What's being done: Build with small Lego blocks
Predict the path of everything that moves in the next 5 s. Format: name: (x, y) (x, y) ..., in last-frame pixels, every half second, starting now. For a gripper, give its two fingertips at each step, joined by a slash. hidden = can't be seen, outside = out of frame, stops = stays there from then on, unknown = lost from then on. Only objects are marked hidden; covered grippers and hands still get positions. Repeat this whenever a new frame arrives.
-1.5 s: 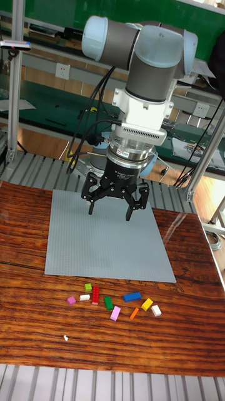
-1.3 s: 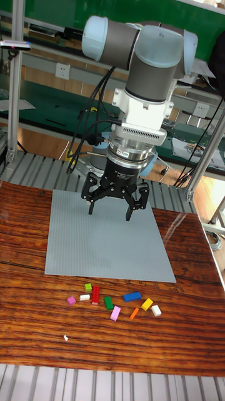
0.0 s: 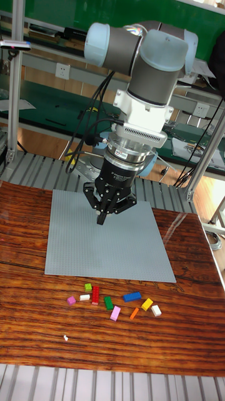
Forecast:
black robot gripper: (98, 223)/(102, 224) (102, 232)/(105, 232) (106, 240)/(109, 241) (111, 247)/(114, 247) (116, 248)/(119, 249) (116, 246)/(119, 247) (113, 242)/(117, 243) (109, 246)/(114, 247) (100, 265)/(111, 267) (92, 279)/(108, 282) (89, 286)/(107, 288)

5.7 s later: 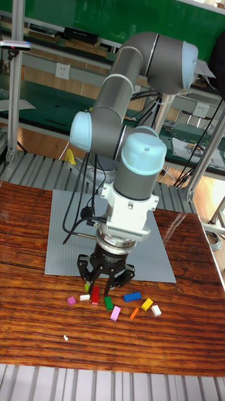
black robot gripper: (90, 293)/(106, 295) (89, 293)/(104, 296) (89, 294)/(103, 296) (90, 295)/(104, 298) (92, 297)/(105, 300) (92, 297)/(105, 300) (91, 296)/(104, 299) (91, 296)/(104, 299) (90, 297)/(103, 299) stops

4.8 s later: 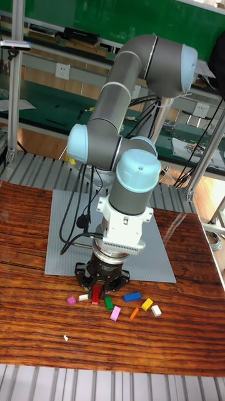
long red Lego brick: (96, 295) (96, 295) (96, 295) (97, 295) (97, 295) (97, 295) (97, 295) (97, 295) (97, 295) (98, 291) (100, 287)
black robot gripper: (90, 298)/(101, 299) (91, 298)/(102, 299) (92, 298)/(103, 299) (93, 298)/(104, 299) (92, 297)/(103, 299) (91, 296)/(102, 298) (91, 296)/(102, 298) (92, 297)/(102, 298) (92, 297)/(101, 298) (94, 293)/(103, 294) (96, 288)/(105, 290)

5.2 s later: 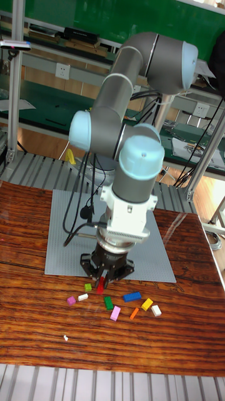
long red Lego brick: (101, 285) (102, 272) (103, 263) (101, 265) (101, 267) stops
black robot gripper: (97, 287)/(105, 288) (98, 274)/(106, 275) (98, 264)/(107, 265) (97, 266)/(105, 268) (97, 269)/(105, 270) (98, 270)/(106, 271) stops

